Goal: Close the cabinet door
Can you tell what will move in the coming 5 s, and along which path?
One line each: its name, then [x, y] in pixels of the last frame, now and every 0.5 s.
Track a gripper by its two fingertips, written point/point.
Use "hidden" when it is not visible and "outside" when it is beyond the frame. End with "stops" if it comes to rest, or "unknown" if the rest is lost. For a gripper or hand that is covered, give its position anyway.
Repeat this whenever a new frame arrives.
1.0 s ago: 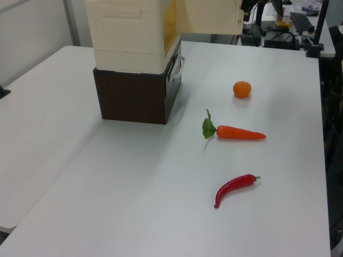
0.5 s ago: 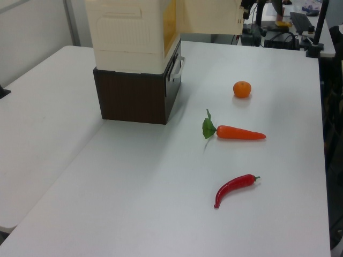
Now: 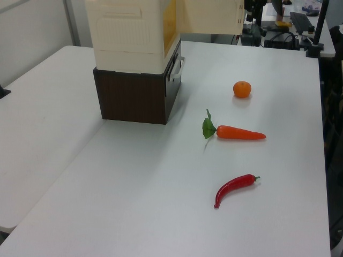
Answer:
gripper: [256, 19]/[250, 22] [255, 22]/[254, 23] [256, 21]/[255, 22] [256, 21]/[255, 21] [259, 17]/[259, 17] [265, 10]/[265, 10] [254, 8]/[254, 8] [245, 9]/[244, 10] [241, 11]/[241, 12] [236, 13]/[236, 14] [234, 14]/[234, 15]

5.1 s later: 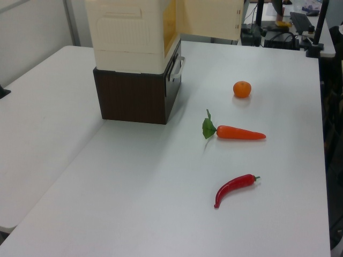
cream cabinet door: [211, 14] [210, 15] [209, 16] [204, 18] [194, 22] [179, 26] [173, 27] stops
gripper: [234, 14]/[234, 15] [232, 17]/[232, 17] [232, 20]/[232, 20] [223, 24]/[223, 25] [210, 31]/[210, 32] [187, 30]/[186, 31] [175, 27]/[174, 28] [169, 33]/[168, 34] [194, 38]/[193, 39] [243, 36]/[237, 40] [256, 30]/[247, 38]

